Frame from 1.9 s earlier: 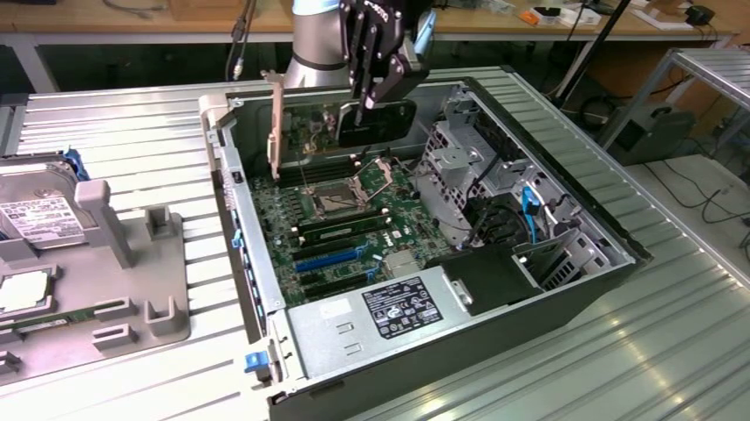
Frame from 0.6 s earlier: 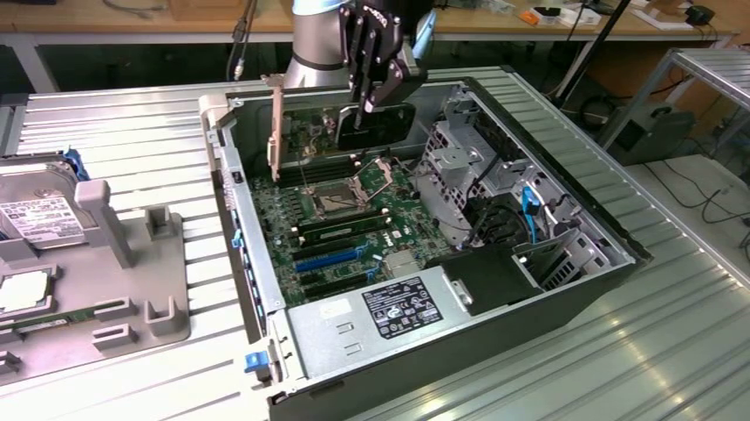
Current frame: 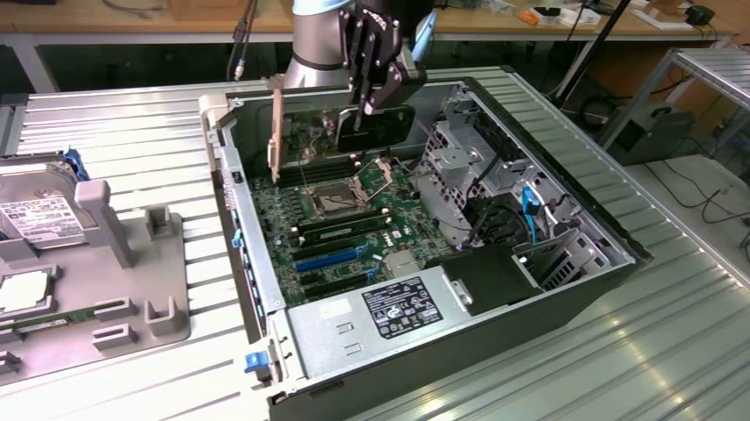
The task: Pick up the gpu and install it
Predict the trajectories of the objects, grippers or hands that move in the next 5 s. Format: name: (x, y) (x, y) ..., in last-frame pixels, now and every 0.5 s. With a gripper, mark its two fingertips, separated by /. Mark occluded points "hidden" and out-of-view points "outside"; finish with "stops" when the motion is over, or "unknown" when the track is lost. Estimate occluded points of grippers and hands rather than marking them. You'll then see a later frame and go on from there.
graphics card with metal bracket: (340, 132) (340, 134) (340, 135) (340, 137) (340, 138) (339, 140) (339, 141) (339, 143) stops
gripper: (356, 114)/(363, 124) (356, 116)/(363, 126) (356, 118)/(362, 128) (356, 120)/(362, 129) (355, 121)/(362, 131) (355, 123)/(361, 133) (355, 125)/(361, 135) (355, 127)/(361, 137) stops

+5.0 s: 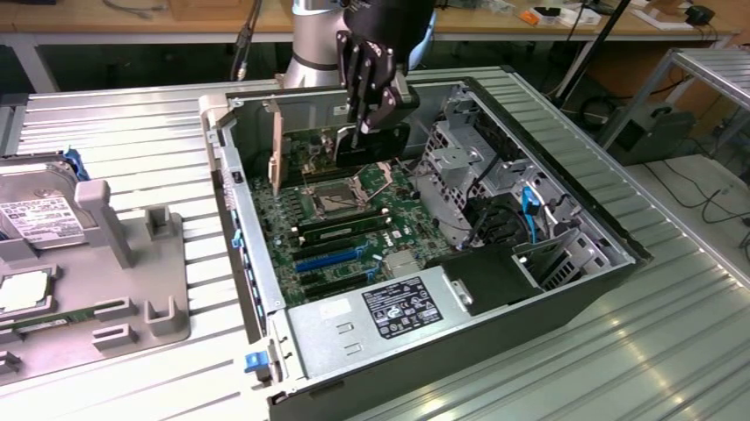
graphics card with metal bracket: (337, 147) (338, 149) (340, 151) (339, 152) (339, 154) (339, 155) (338, 156) (337, 158) stops

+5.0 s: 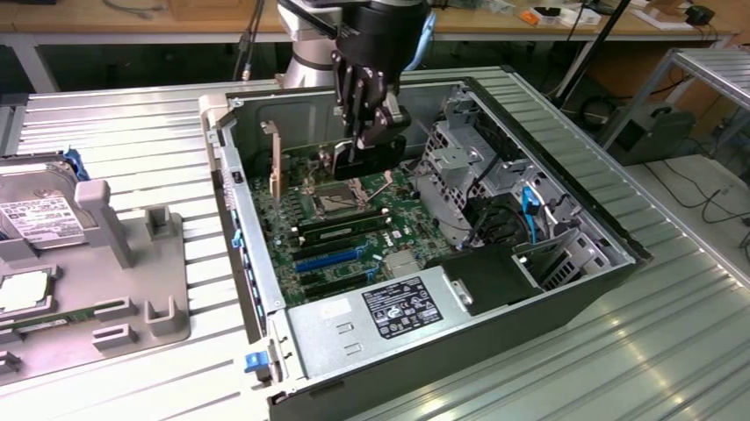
graphics card with metal bracket: (336, 163) (336, 164) (335, 166) (335, 168) (334, 169) (334, 171) (334, 172) (333, 175) (332, 176) stops
gripper: (351, 146)/(357, 156) (351, 149)/(357, 158) (351, 150)/(356, 160) (350, 151)/(356, 161) (349, 154)/(355, 163) (348, 155)/(354, 165) (348, 157)/(353, 167) (347, 159)/(353, 168) (347, 161)/(352, 170) stops

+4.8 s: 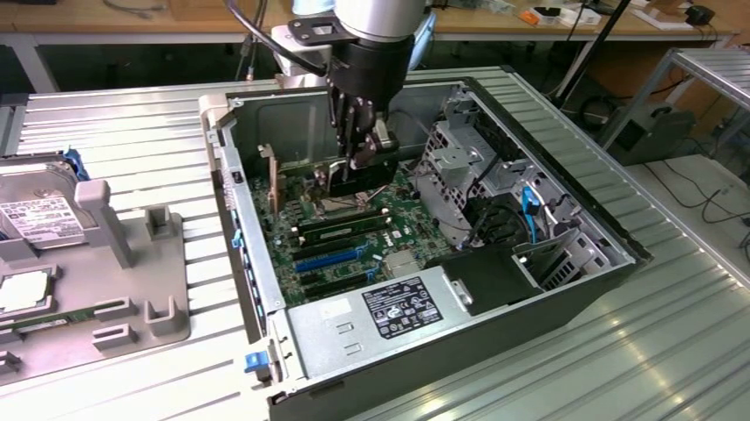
graphics card with metal bracket: (332, 180) (332, 181) (332, 182) (332, 182) (332, 182) (332, 182) (332, 184) (334, 187) (335, 189) (335, 192) (337, 195)
gripper: (346, 165)/(351, 174) (345, 167)/(351, 176) (345, 167)/(351, 177) (345, 167)/(350, 177) (345, 167)/(350, 177) (345, 168)/(350, 177) (346, 170)/(352, 179) (348, 172)/(353, 182) (349, 174)/(354, 184) (350, 178)/(355, 188) (351, 181)/(356, 191)

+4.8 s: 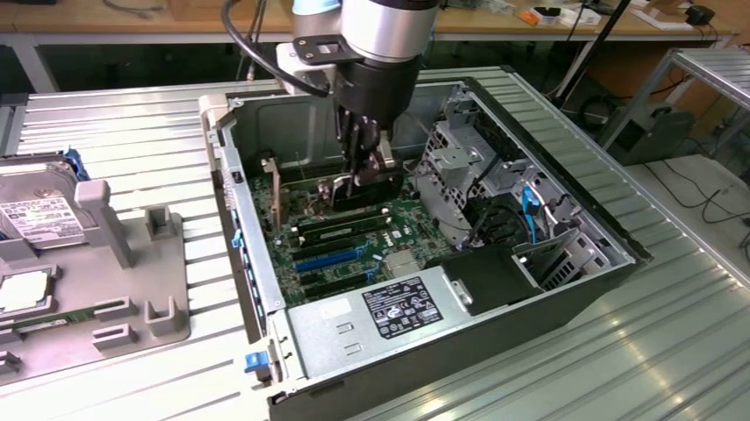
graphics card with metal bracket: (336, 194) (337, 197) (337, 201) (337, 205) (337, 210) (337, 213) (337, 214) (337, 217) (335, 221) (332, 226) (331, 231)
gripper: (351, 180)/(356, 190) (352, 183)/(356, 193) (352, 186)/(357, 197) (353, 190)/(358, 200) (353, 194)/(358, 204) (352, 197)/(357, 207) (352, 198)/(357, 208) (352, 201)/(357, 211) (349, 205)/(353, 216) (345, 210)/(350, 221) (344, 214)/(348, 224)

